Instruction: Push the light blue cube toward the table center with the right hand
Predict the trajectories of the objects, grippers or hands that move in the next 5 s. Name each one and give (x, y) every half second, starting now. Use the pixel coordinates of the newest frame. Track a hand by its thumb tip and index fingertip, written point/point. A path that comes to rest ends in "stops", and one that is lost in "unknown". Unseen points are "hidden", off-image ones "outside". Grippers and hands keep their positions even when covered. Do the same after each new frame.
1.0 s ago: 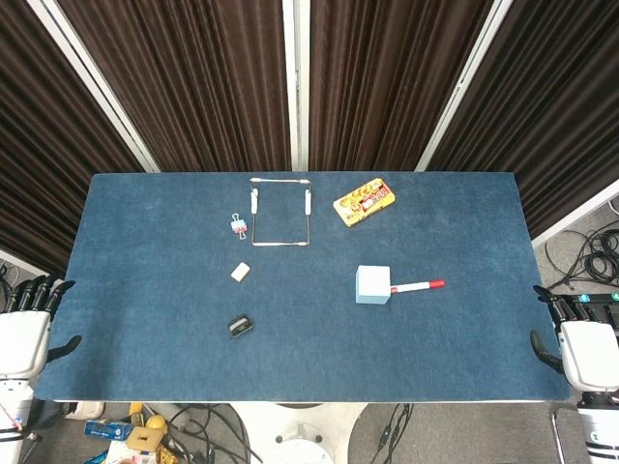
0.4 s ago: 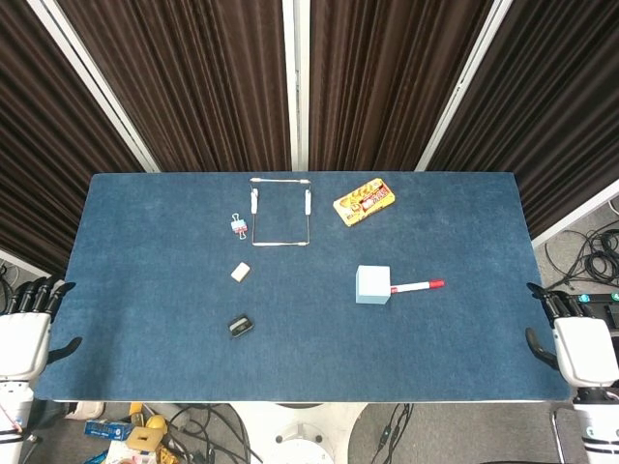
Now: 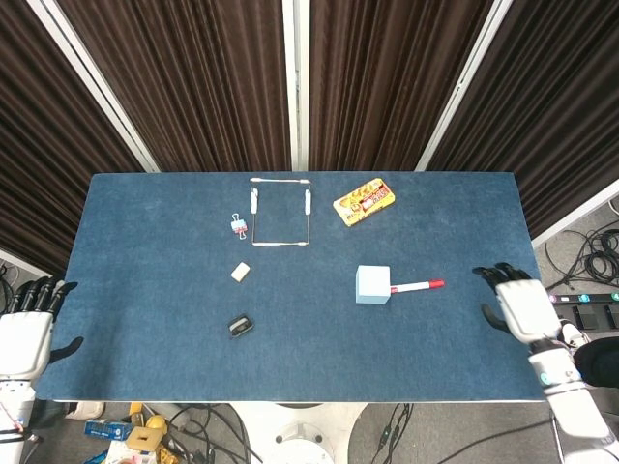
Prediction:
light blue cube: (372, 284) (372, 284) (372, 284) (372, 284) (372, 284) (367, 284) (335, 281) (308, 278) (311, 278) (286, 281) (257, 289)
red and white marker: (417, 286) (417, 286) (417, 286) (417, 286) (417, 284) (414, 284) (377, 282) (349, 278) (355, 272) (330, 272) (303, 276)
dark blue carton: (108, 429) (108, 429) (108, 429) (109, 429) (111, 427) (109, 426) (111, 423) (109, 421) (116, 417) hidden hidden
yellow foam block: (144, 439) (144, 439) (144, 439) (144, 439) (144, 439) (144, 439) (145, 433) (150, 426) (155, 425) (158, 422) hidden
left robot hand: (82, 338)/(77, 283) (81, 340)/(77, 286) (81, 340)/(76, 285) (80, 341)/(73, 286) (79, 341)/(73, 287) (78, 340)/(72, 286) (75, 341)/(68, 287) (74, 343)/(66, 289) (74, 345)/(66, 290) (72, 346)/(63, 291) (69, 346)/(60, 292)
right robot hand: (484, 304)/(473, 271) (436, 292)/(423, 267) (421, 293)/(412, 274) (417, 289)/(409, 274) (420, 287)/(413, 273) (419, 287)/(411, 273) (381, 285)/(373, 270) (355, 280)/(346, 265) (360, 275)/(350, 260) (334, 275)/(325, 260) (307, 278)/(296, 263)
human hand: outside outside (80, 431)/(85, 448) (111, 414)/(122, 420) (113, 413)/(114, 425) (112, 411)/(115, 420) (132, 423)/(141, 429) (152, 443)/(159, 452) (159, 443)/(162, 457) (162, 428)/(165, 442) (161, 418)/(165, 433)

